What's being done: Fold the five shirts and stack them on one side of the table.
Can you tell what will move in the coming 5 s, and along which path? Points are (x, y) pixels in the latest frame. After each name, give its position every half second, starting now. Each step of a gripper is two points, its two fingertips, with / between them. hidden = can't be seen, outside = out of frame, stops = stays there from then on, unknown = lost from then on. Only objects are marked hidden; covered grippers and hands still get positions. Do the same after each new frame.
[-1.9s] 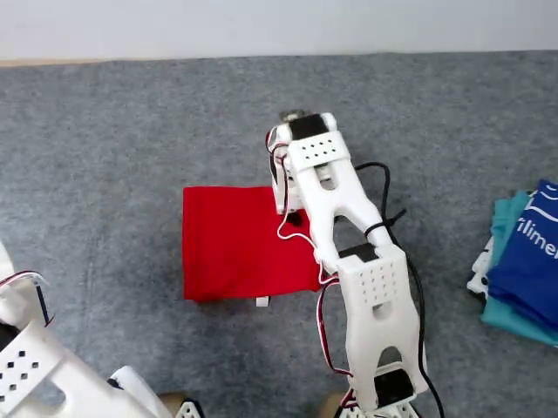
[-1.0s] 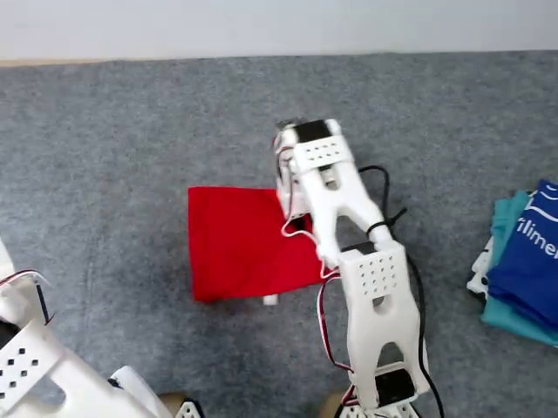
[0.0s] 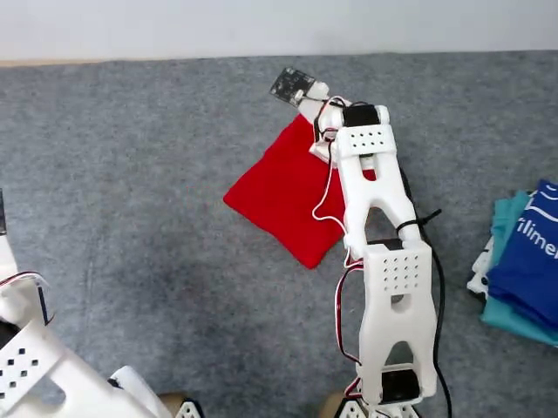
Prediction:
folded red shirt: (304, 191) (304, 188) (304, 188) (304, 187) (303, 185) (312, 185) (341, 182) (405, 179) (481, 203) (521, 226) (532, 238)
right gripper: (338, 175)/(347, 171) (338, 154)/(353, 152) (316, 154)/(341, 161) (316, 165)/(332, 170) (315, 176)/(323, 179) (331, 174)/(338, 176) (367, 163)/(374, 165) (430, 155)/(437, 157) (505, 180)/(512, 182) outside outside

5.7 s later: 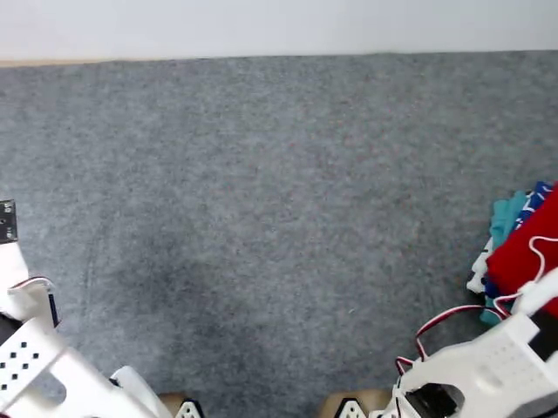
left gripper: (21, 296)/(30, 293) (21, 296)/(30, 293) (21, 296)/(30, 293) (21, 296)/(30, 293) (25, 294)/(34, 291) (51, 279)/(60, 276) (90, 263)/(99, 261) (115, 261)/(124, 260) (126, 273)/(134, 272) (144, 278)/(153, 279) (150, 279)/(159, 280)
right gripper: outside outside outside (510, 265)/(522, 271) (499, 253)/(509, 257) (466, 259)/(475, 261) (437, 280)/(446, 281) (421, 286)/(430, 287) (409, 284)/(418, 285) (401, 286)/(409, 286) (399, 286)/(408, 286)

